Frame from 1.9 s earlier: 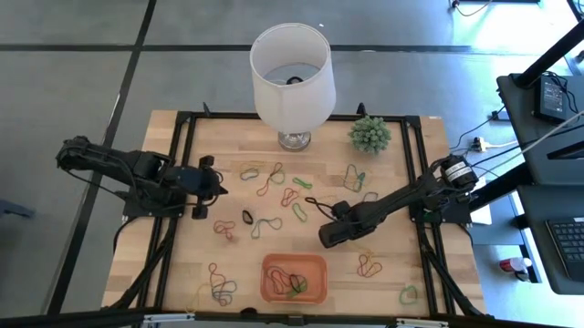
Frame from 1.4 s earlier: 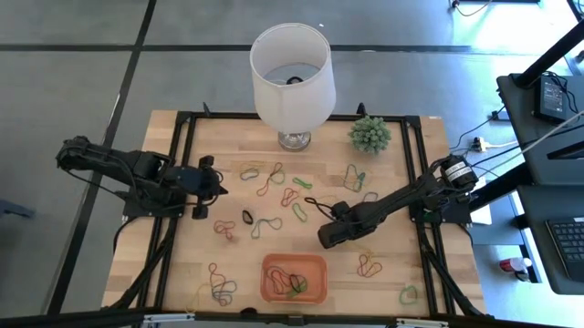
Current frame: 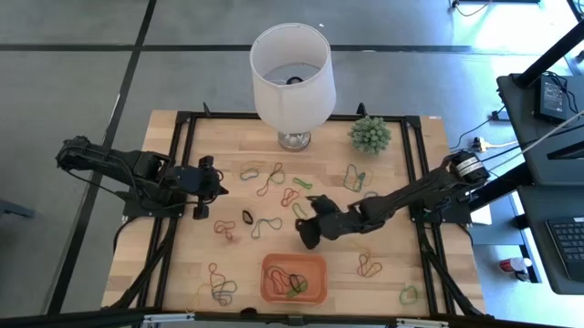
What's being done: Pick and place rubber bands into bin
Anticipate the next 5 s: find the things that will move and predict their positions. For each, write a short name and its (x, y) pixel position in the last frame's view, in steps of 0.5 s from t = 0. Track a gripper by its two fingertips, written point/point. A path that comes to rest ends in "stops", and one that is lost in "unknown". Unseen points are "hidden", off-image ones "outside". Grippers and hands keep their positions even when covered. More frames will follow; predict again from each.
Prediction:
robot's left gripper: (228, 193)/(228, 193) (229, 194)/(229, 194) (229, 194)/(229, 194) (229, 194)/(229, 195) (229, 196)/(229, 196) (229, 196)/(229, 196) (233, 184)/(233, 188) (231, 173)/(235, 179) (238, 170)/(241, 174) (239, 176)/(239, 176) (244, 165)/(244, 165)
robot's right gripper: (297, 228)/(301, 225) (296, 249)/(298, 244) (304, 276)/(304, 271) (314, 277)/(314, 272) (315, 282)/(315, 282) (319, 265)/(319, 265) (334, 231)/(334, 231) (341, 216)/(341, 216) (344, 215)/(344, 215) stops

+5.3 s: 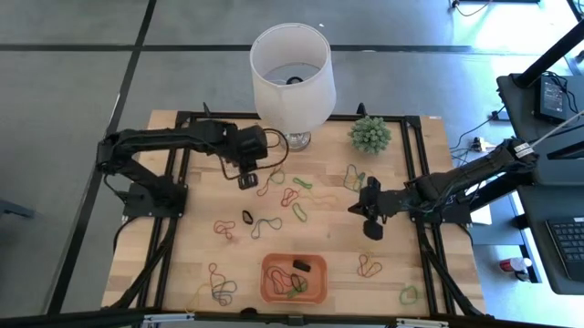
robot's left gripper: (257, 167)/(257, 167) (281, 213)/(281, 213) (301, 268)/(301, 268) (293, 274)/(293, 274) (286, 272)/(286, 272) (289, 275)/(289, 281) (288, 275)/(290, 287) (287, 276)/(288, 286) (291, 264)/(291, 267) (287, 238)/(287, 238) (268, 213)/(268, 214)
robot's right gripper: (349, 211)/(349, 211) (356, 214)/(356, 214) (357, 211)/(357, 211) (358, 214)/(358, 214) (361, 215)/(361, 215) (362, 215)/(362, 215) (362, 215)/(362, 215) (362, 215)/(362, 215) (361, 215)/(361, 215) (348, 214)/(348, 214) (319, 217)/(320, 209)

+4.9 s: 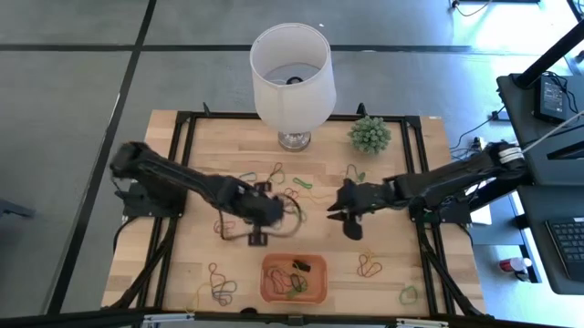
robot's left gripper: (274, 218)/(274, 218) (246, 204)/(246, 204) (235, 195)/(235, 195) (234, 194)/(234, 194) (233, 199)/(233, 199) (232, 206)/(232, 206) stops
robot's right gripper: (327, 218)/(327, 211) (298, 212)/(301, 203) (293, 216)/(299, 209) (301, 214)/(301, 213) (303, 212)/(303, 212) (301, 215)/(302, 215) (298, 209)/(304, 205) (301, 211)/(302, 210) (295, 209)/(295, 209) (283, 246)/(283, 246) (284, 286)/(284, 286)

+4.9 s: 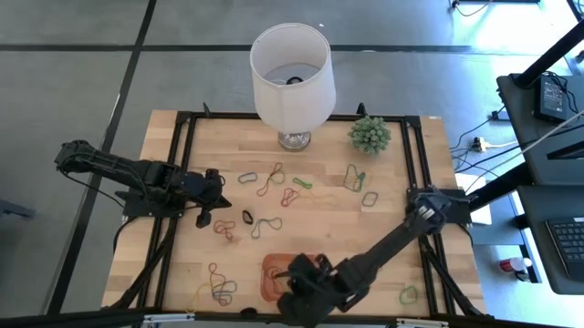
robot's left gripper: (231, 206)/(231, 206) (231, 207)/(231, 207) (231, 207)/(231, 207) (231, 207)/(231, 207) (233, 207)/(233, 207) (243, 204)/(243, 204) (263, 189)/(263, 189) (278, 172)/(278, 172) (269, 166)/(270, 168) (266, 183)/(270, 190) (261, 189)/(262, 191)
robot's right gripper: (288, 283)/(288, 283) (284, 284)/(284, 284) (283, 286)/(288, 282) (279, 288)/(284, 283) (274, 274)/(274, 273) (313, 238)/(313, 238) (335, 231)/(335, 231) (357, 223)/(357, 223) (361, 222)/(361, 221) (357, 210)/(358, 210) (355, 204)/(355, 204)

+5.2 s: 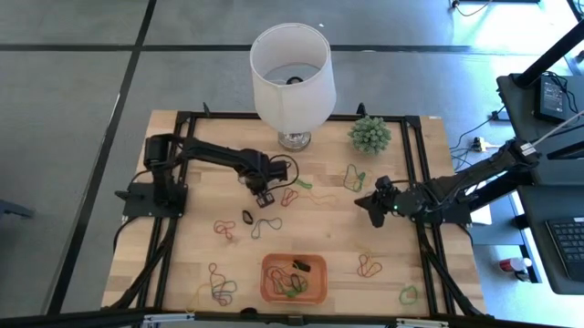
robot's left gripper: (258, 188)/(258, 189) (266, 166)/(266, 166) (276, 191)/(276, 191) (285, 260)/(285, 260) (286, 286)/(286, 287) (284, 282)/(285, 288) (283, 266)/(285, 274) (283, 233)/(283, 233) (261, 203)/(261, 203) (234, 195)/(234, 195) (230, 195)/(230, 195)
robot's right gripper: (354, 202)/(354, 202) (354, 204)/(355, 204) (355, 211)/(355, 210) (355, 211)/(355, 210) (356, 213)/(356, 213) (356, 215)/(356, 214) (356, 215)/(356, 214) (358, 218)/(358, 218) (354, 218)/(354, 218) (355, 238)/(355, 238) (353, 245)/(356, 242)

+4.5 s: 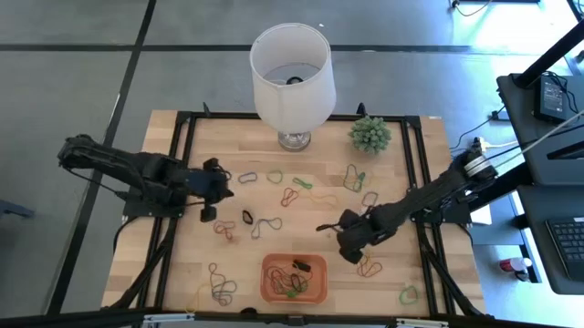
yellow rubber band: (362, 250) (362, 250) (357, 249) (329, 244) (309, 254) (301, 278) (288, 276) stops
robot's right gripper: (355, 238)/(355, 238) (353, 245)/(356, 242) (354, 242)/(355, 242) (333, 230)/(333, 230) (303, 251)/(303, 251) (311, 275)/(311, 275) (297, 270)/(297, 270) (300, 275)/(300, 275) (311, 278)/(311, 278) (310, 281)/(312, 273) (317, 271)/(320, 261)

